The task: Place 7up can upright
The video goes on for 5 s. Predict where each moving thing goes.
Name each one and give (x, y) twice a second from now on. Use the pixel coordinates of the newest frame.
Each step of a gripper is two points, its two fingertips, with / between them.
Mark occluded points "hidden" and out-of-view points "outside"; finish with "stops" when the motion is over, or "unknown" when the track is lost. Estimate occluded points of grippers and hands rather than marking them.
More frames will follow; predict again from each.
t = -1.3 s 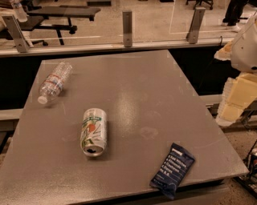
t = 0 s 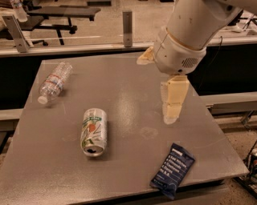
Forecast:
white and green soda can: (94, 132) (94, 132) (94, 132) (94, 132) (94, 132) (94, 132) (93, 127) (91, 117) (91, 112) (91, 112) (92, 115)
robot gripper with yellow fingers: (137, 62)/(168, 122) (103, 81)/(153, 131) (68, 99)/(137, 139) (58, 128)/(134, 146) (56, 144)/(132, 149) (71, 143)/(116, 145) (75, 135)/(108, 140) (75, 121)/(104, 133) (74, 108)/(99, 128) (76, 102)/(94, 127) (78, 103)/(91, 129)

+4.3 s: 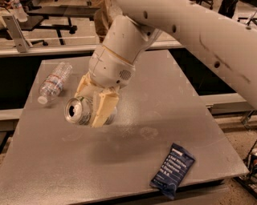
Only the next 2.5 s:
white and green soda can: (91, 111) (91, 114) (92, 117) (93, 120) (92, 122) (92, 123)
robot gripper with yellow fingers: (75, 101)/(94, 127) (78, 102)/(92, 128) (80, 104)/(90, 130) (83, 105)/(89, 132) (85, 107)/(89, 133) (85, 108)/(88, 134)

